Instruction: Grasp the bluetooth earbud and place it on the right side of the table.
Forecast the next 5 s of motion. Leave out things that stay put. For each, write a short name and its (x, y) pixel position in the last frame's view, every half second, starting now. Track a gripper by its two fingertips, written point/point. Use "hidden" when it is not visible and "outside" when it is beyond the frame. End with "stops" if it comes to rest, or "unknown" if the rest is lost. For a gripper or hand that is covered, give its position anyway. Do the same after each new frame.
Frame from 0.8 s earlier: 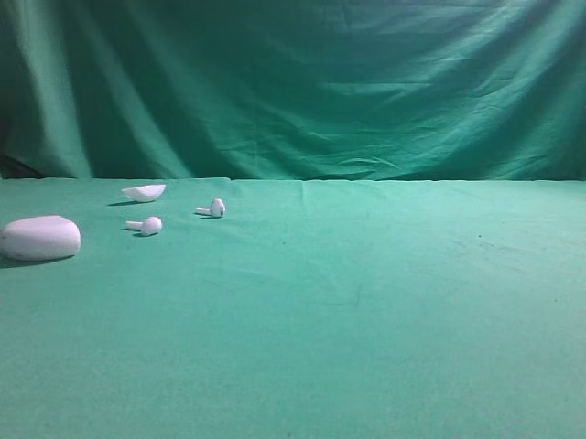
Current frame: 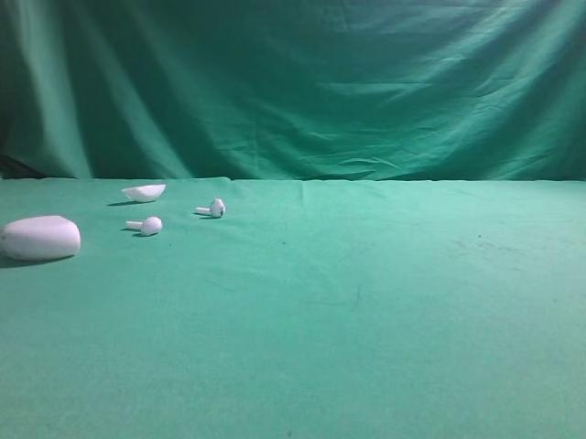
white bluetooth earbud: (211, 209) (211, 209) (211, 209) (211, 209) (211, 209) (211, 209) (211, 209) (213, 201) (222, 164) hidden hidden
black robot gripper: outside outside outside outside (374, 68)/(402, 72) (220, 148)/(265, 146) (194, 204)/(238, 199) (194, 209)/(234, 205) (214, 166)/(230, 165) outside outside

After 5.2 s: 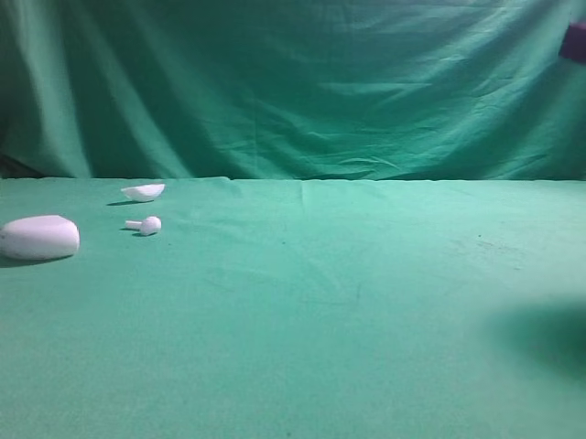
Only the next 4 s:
black robot gripper: outside (582, 241)/(584, 240) (576, 234)/(584, 232) (560, 175)/(584, 173) outside outside outside outside outside

